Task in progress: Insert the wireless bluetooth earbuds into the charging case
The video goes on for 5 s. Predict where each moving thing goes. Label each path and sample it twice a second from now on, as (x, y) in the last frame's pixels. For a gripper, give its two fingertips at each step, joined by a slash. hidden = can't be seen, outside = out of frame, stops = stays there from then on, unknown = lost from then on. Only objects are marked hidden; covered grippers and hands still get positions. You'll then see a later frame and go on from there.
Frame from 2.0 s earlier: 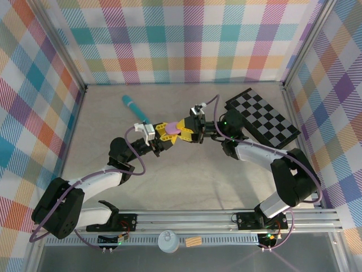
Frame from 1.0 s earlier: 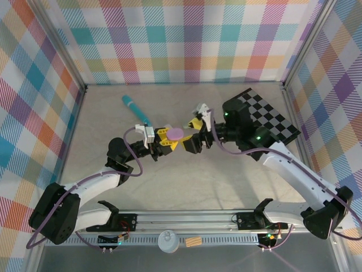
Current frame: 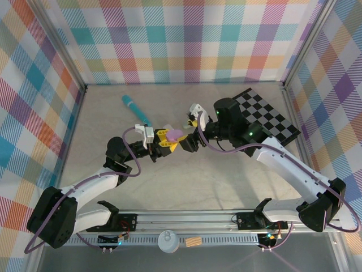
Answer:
robot's right gripper: (179, 139)/(188, 124) (179, 132)/(189, 116) (193, 121)/(204, 108) (205, 114)/(218, 116) (203, 120)/(215, 122) (202, 125)/(213, 127) (201, 122)/(212, 125) (201, 121)/(212, 123) (202, 119)/(213, 122) (202, 123)/(214, 126) (200, 124)/(210, 127)

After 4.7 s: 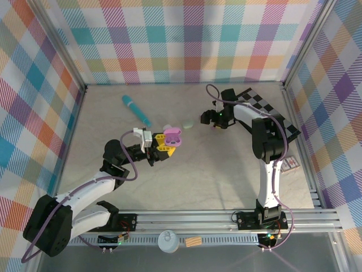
pink earbud: (213, 126) hidden hidden hidden (205, 126) (203, 126) (201, 126) (201, 126) (201, 126) (201, 126) hidden
robot's right gripper: (201, 123)/(213, 126) (201, 125)/(212, 128) (207, 130)/(214, 136) (205, 124)/(210, 129) (203, 120)/(208, 125) (201, 119)/(206, 124) (200, 122)/(205, 126) (198, 124)/(203, 128) (200, 124)/(203, 127) (201, 125)/(203, 126) (208, 127)/(211, 127)

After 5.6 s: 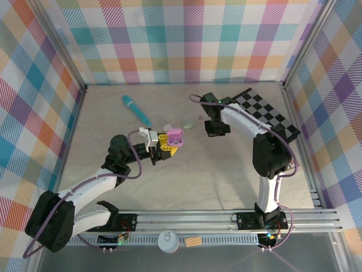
pink charging case: (175, 138) (179, 135) (182, 131) stops
robot's left gripper: (175, 140)/(177, 147) (178, 138)/(181, 144) (181, 134)/(184, 140) stops
robot's right gripper: (216, 135)/(219, 135) (210, 129)/(214, 129) (195, 131)/(198, 130) (183, 132)/(187, 132) (181, 133)/(185, 133) (178, 133)/(184, 132) (179, 131)/(187, 130) (184, 128)/(188, 127) (182, 130)/(185, 129) (181, 128)/(185, 128) (179, 130)/(182, 130)

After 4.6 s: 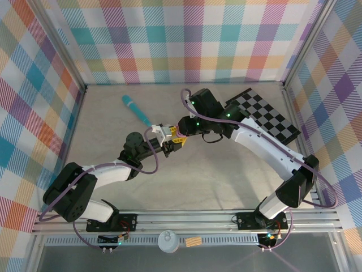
pink charging case: (182, 130) (182, 130) (182, 130) (182, 131) (182, 130) (182, 131) (181, 131) (181, 131) (180, 131) (171, 129) (168, 128)
pink earbud: hidden hidden hidden hidden hidden hidden hidden hidden (177, 135) (169, 133) (165, 132)
robot's left gripper: (182, 131)/(186, 137) (182, 132)/(185, 138) (182, 132)/(185, 138) (182, 133)/(185, 138) (181, 132)/(185, 138) (181, 133)/(184, 139) (181, 133)/(184, 139) (181, 134)/(184, 140) (181, 133)/(184, 139) (169, 131)/(173, 137) (166, 130)/(170, 136)
robot's right gripper: (180, 128)/(184, 128) (178, 131)/(182, 130) (177, 132)/(181, 131) (179, 131)/(181, 130) (179, 128)/(185, 127) (176, 133)/(181, 132) (177, 133)/(180, 132) (178, 133)/(180, 132) (179, 130)/(183, 129) (200, 115)/(209, 115) (201, 116)/(208, 116)

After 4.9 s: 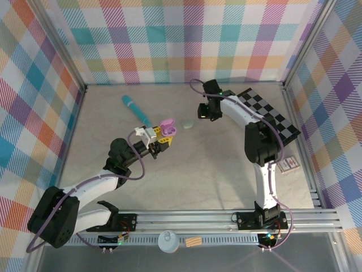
pink charging case: (168, 128) (167, 130) (167, 130) (167, 131) (166, 131) (166, 131) (166, 130) (164, 129) (152, 123) stops
pink earbud: (166, 131) (165, 134) (165, 134) (165, 135) (163, 135) (164, 134) (164, 134) (161, 133) (150, 128) stops
pink earbud: hidden (200, 117) hidden hidden hidden hidden (212, 168) (212, 168) (212, 168) (212, 168) hidden
robot's left gripper: (167, 130)/(171, 136) (166, 132)/(170, 138) (166, 133)/(170, 138) (165, 133)/(169, 139) (164, 133)/(168, 139) (165, 134)/(169, 140) (165, 132)/(169, 138) (163, 131)/(167, 137) (152, 126)/(156, 131) stops
robot's right gripper: (201, 116)/(208, 116) (198, 114)/(205, 113) (199, 118)/(202, 117) (204, 125)/(206, 124) (214, 151)/(217, 151) (211, 161)/(216, 161) (208, 163)/(213, 164) (208, 163)/(215, 163) (207, 165)/(213, 162) (209, 168)/(214, 165) (210, 168)/(214, 166)

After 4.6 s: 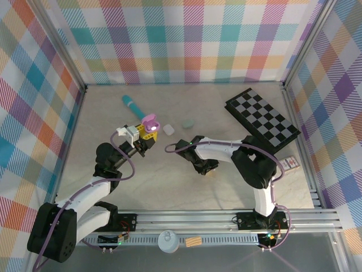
pink charging case: (150, 123) (153, 124) (155, 124) (159, 126) (165, 129) (168, 130) (171, 132) (174, 133) stops
pink earbud: (149, 128) (151, 128) (153, 128) (157, 130) (162, 133) (165, 134) (168, 135) (171, 135) (171, 135) (171, 135) hidden
pink earbud: (212, 168) hidden hidden hidden (199, 134) (192, 134) (184, 135) (179, 135) (178, 135) (179, 135) hidden
robot's left gripper: (150, 126)/(155, 131) (150, 126)/(155, 131) (153, 128)/(157, 133) (160, 129)/(164, 134) (165, 133)/(169, 138) (173, 135)/(175, 141) (174, 135)/(177, 142) (175, 135)/(177, 142) (175, 135)/(177, 142) (175, 135)/(177, 141) (174, 132)/(177, 139)
robot's right gripper: (210, 168)/(213, 166) (211, 168)/(213, 166) (208, 158)/(211, 157) (205, 137)/(207, 137) (197, 130)/(199, 131) (183, 126)/(184, 127) (179, 131)/(180, 132) (178, 133)/(181, 134) (178, 131)/(183, 131) (173, 116)/(182, 116) (176, 126)/(186, 127)

